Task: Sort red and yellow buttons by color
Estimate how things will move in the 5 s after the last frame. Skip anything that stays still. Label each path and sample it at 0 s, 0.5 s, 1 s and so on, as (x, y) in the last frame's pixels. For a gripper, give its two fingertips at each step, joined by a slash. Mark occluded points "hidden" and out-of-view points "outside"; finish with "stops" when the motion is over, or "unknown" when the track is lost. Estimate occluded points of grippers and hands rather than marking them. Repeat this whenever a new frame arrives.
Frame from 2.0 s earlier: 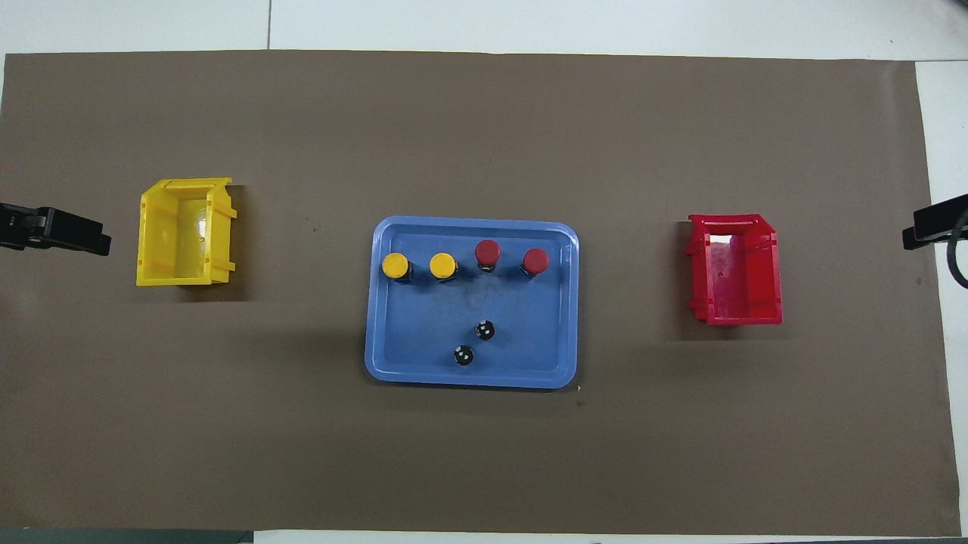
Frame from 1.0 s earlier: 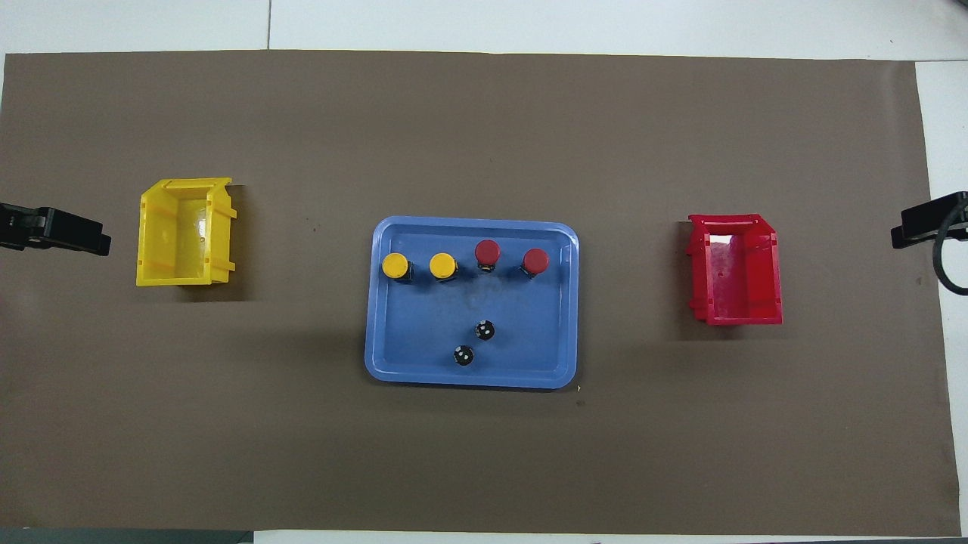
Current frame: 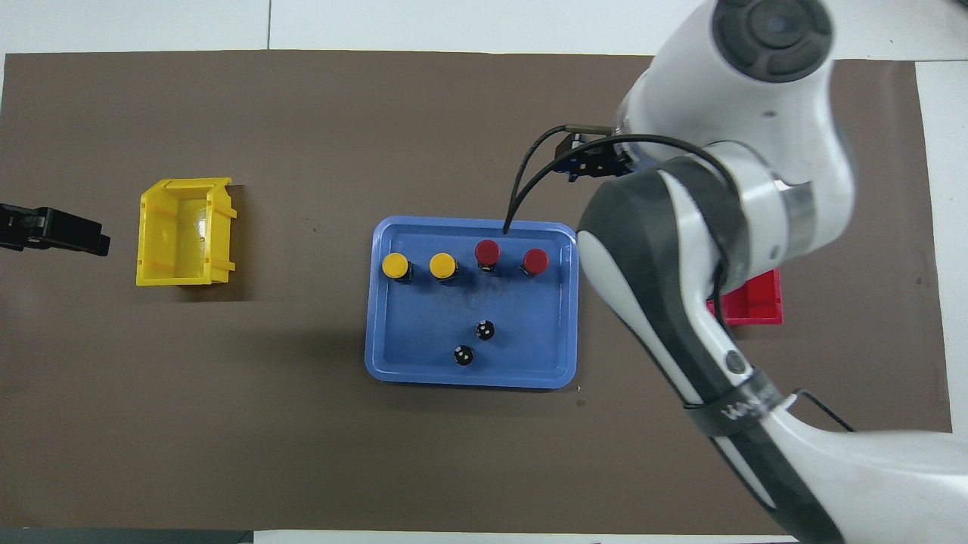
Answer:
red push button: (534, 261) hidden (534, 261) hidden hidden hidden hidden hidden hidden (741, 286) hidden
yellow push button: (396, 267) (396, 267) (396, 267) (396, 267) (396, 267) (396, 267) (396, 267) (396, 267) (332, 253) (179, 225) (161, 225)
robot's left gripper: (96, 244)/(16, 241) (89, 244)/(8, 241) (91, 250)/(11, 248) (103, 243)/(23, 244) (157, 228)/(81, 233) (350, 228)/(293, 238) (412, 252)/(365, 261) (409, 260)/(379, 265) (374, 240)/(347, 247) (148, 206)/(115, 210) (162, 214)/(135, 217)
robot's right gripper: (626, 187)/(560, 179) (567, 229)/(510, 225) (558, 246)/(512, 243) (558, 254)/(517, 252) (551, 257)/(524, 256) (637, 212)/(609, 212) (760, 235)/(732, 238) (754, 259)/(728, 263) (752, 276)/(728, 280) (759, 274)/(727, 280) (727, 203)/(677, 209)

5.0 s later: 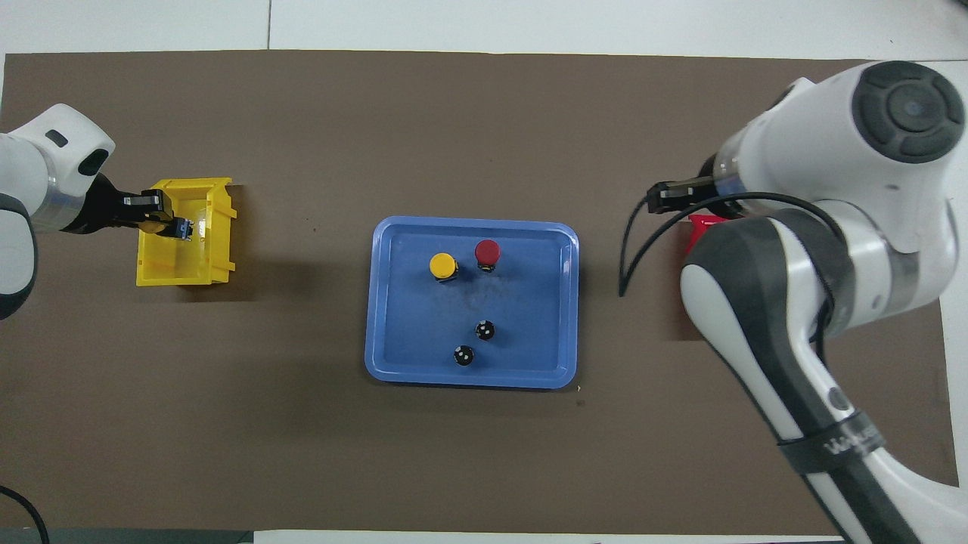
red push button: (487, 254) (487, 254) (487, 254) hidden hidden hidden hidden hidden hidden (731, 248) (731, 248)
yellow push button: (165, 227) (174, 229) (179, 239) stops
yellow push button: (443, 266) (443, 266) (443, 266) (443, 266) (443, 266) (443, 266) hidden hidden hidden (222, 193) (148, 185)
robot's left gripper: (165, 215)/(137, 219) (177, 218)/(152, 222) (188, 231)/(163, 235) (189, 236)/(158, 240) (174, 207)/(121, 212) (276, 195)/(211, 204) (442, 249)/(382, 262) (471, 258)/(419, 272) (451, 252)/(428, 260) (258, 189)/(229, 195) (153, 178)/(128, 181)
robot's right gripper: (713, 199)/(662, 205) (537, 214)/(487, 213) (515, 223)/(472, 222) (513, 233)/(473, 233) (504, 243)/(469, 243) (511, 236)/(486, 236) (711, 184)/(683, 185) (752, 216)/(727, 220) (752, 231)/(728, 236) (743, 236)/(717, 242) (800, 216)/(739, 229)

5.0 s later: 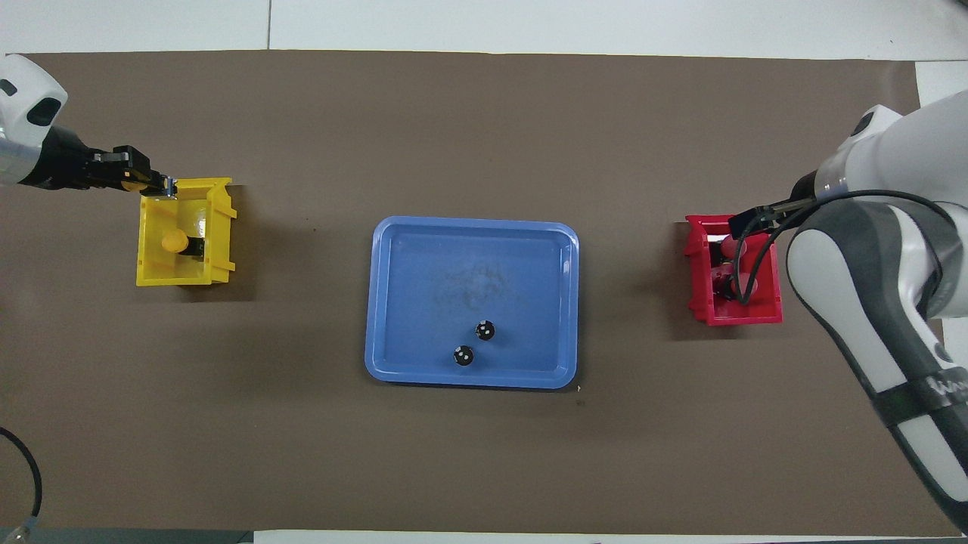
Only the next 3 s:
yellow push button: (147, 184) (171, 194) (181, 206) stops
robot's left gripper: (150, 177)/(125, 181) (177, 189)/(154, 192) (193, 206)/(171, 208) (194, 196)/(157, 200) (150, 174)/(88, 173) (100, 215)/(27, 209) (79, 228)/(2, 222)
robot's right gripper: (795, 218)/(735, 230) (902, 226)/(825, 231) outside/(904, 231) stops

